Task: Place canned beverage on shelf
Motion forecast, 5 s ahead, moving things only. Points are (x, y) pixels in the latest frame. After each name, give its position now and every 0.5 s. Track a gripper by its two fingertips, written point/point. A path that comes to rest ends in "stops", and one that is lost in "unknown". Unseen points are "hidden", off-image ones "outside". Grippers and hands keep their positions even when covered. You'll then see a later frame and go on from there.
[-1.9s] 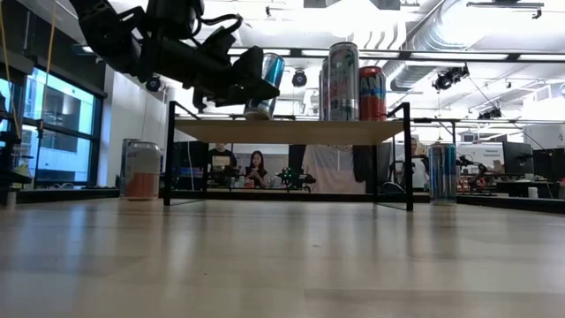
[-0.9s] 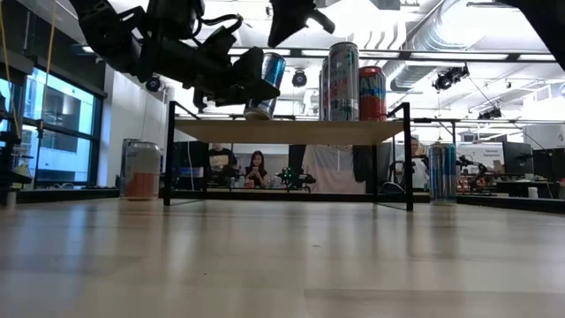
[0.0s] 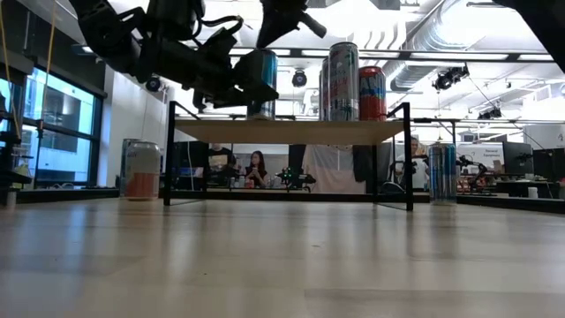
robot's left gripper: (258, 105)/(271, 100) (258, 102)/(271, 99) (255, 98)/(272, 91) (254, 98)/(273, 90) (227, 79)/(243, 62) (188, 7)/outside outside outside outside (203, 47)/(225, 27) (247, 69)/(277, 57)
robot's right gripper: (262, 50)/(262, 50) (258, 48)/(258, 48) (257, 47)/(257, 47) (258, 48)/(258, 48) (259, 48)/(259, 48) (261, 50)/(261, 50) (272, 19)/(272, 19) outside outside outside (399, 9)/(399, 9)

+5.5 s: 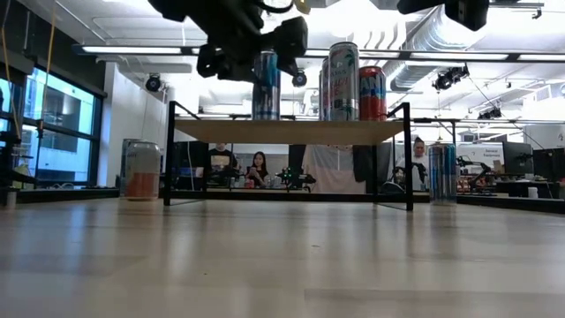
blue and silver Red Bull can: (267, 87) (272, 85) (278, 83) (283, 81) (287, 81) (292, 81) (292, 83) (290, 85) (289, 86) stops
robot's left gripper: (261, 81)/(293, 74) (256, 91)/(286, 86) (262, 96)/(285, 92) (280, 84)/(292, 81) (299, 77)/(308, 70) (297, 84)/(304, 77) (293, 94)/(303, 86) (291, 97)/(305, 85) (277, 74)/(292, 56) (263, 11)/outside outside
robot's right gripper: (400, 12)/(400, 12) (401, 12)/(401, 12) (401, 12)/(401, 12) (401, 13)/(401, 13) (401, 14)/(401, 14) (400, 14)/(400, 14) (400, 14)/(400, 14) (400, 14)/(400, 14) (400, 14)/(400, 14) (374, 2)/(374, 2) (299, 30)/(299, 30)

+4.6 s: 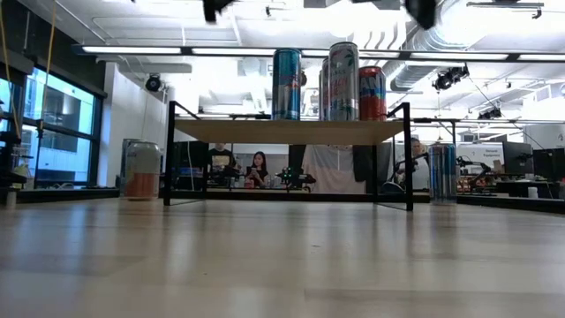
blue and silver Red Bull can: (286, 87) (286, 87) (286, 87) (287, 87) (291, 89) (298, 92) (297, 93) (297, 93) (297, 93) (297, 93) (301, 96)
robot's left gripper: outside outside outside outside outside outside outside outside (188, 2)/(188, 2) (193, 9)/(193, 9) (195, 12)/(195, 12)
robot's right gripper: (350, 1)/(350, 1) (306, 46)/(306, 46) (258, 88)/(258, 88) (267, 103)/(267, 103) (279, 105)/(279, 105) (282, 108)/(282, 108) (252, 70)/(252, 70) (285, 68)/(285, 68) (287, 110)/(287, 110) (290, 119)/(290, 119) (296, 124)/(296, 124)

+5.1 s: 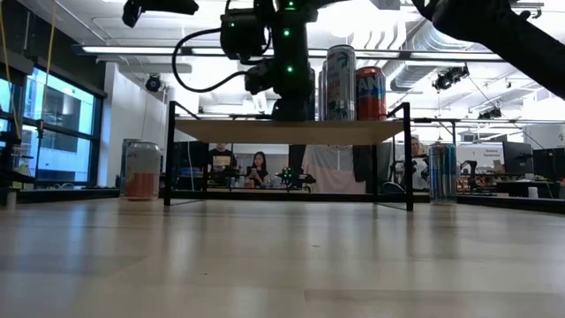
robot's left gripper: (196, 13)/(196, 13) (196, 13)/(196, 13) (196, 13)/(196, 13) (196, 13)/(196, 13) (196, 13)/(196, 13) (197, 12)/(197, 12) outside outside (250, 2)/(250, 2) (299, 62)/(299, 62) (307, 97)/(307, 97)
robot's right gripper: (298, 125)/(298, 125) (300, 127)/(300, 127) (299, 130)/(299, 130) (299, 119)/(299, 119) (303, 117)/(303, 117) (300, 116)/(300, 116) (270, 21)/(270, 21) outside outside (398, 7)/(398, 7) (392, 1)/(392, 1)

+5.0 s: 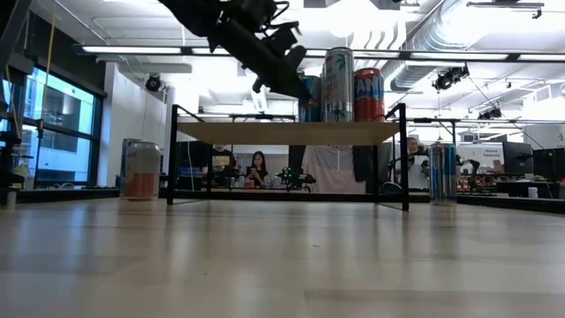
robot's left gripper: (307, 97)/(307, 97) (305, 95)/(305, 95) (306, 90)/(306, 90) (306, 88)/(306, 88) (304, 89)/(304, 89) (283, 74)/(283, 74) (187, 58)/(187, 58) (169, 99)/(169, 99) (176, 112)/(176, 112) (180, 115)/(180, 115) (181, 113)/(181, 113)

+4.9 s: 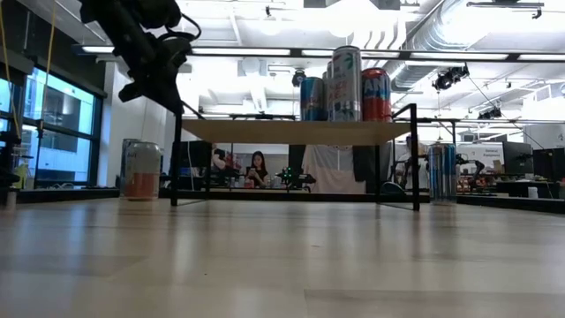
robot's left gripper: (181, 113)/(181, 113) (181, 101)/(181, 101) outside outside outside outside outside outside outside stops
robot's right gripper: outside outside outside outside outside outside outside (398, 64)/(432, 70) (421, 121)/(457, 115) (420, 136)/(457, 130) (429, 135)/(466, 129)

